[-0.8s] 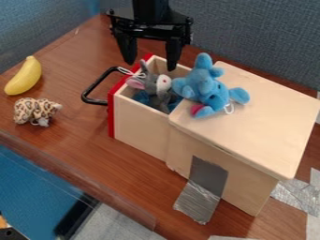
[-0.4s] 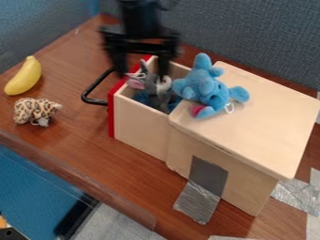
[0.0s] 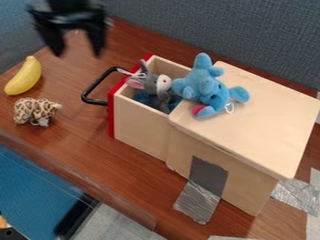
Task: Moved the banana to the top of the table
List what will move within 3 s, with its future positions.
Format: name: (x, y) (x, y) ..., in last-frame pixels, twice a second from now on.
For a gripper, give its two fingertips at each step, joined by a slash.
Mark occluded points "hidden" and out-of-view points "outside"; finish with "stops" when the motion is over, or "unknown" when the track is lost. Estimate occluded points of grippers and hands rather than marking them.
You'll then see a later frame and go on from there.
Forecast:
yellow banana: (25, 77) (25, 77) (25, 77) (38, 68) (59, 53) (83, 54) (99, 61)
black robot gripper: (58, 56)/(98, 56) (22, 59)/(57, 60) (3, 72)/(35, 74) (21, 75)/(50, 78) (47, 62)/(71, 65) (74, 63)/(96, 65) (87, 70)/(111, 73)

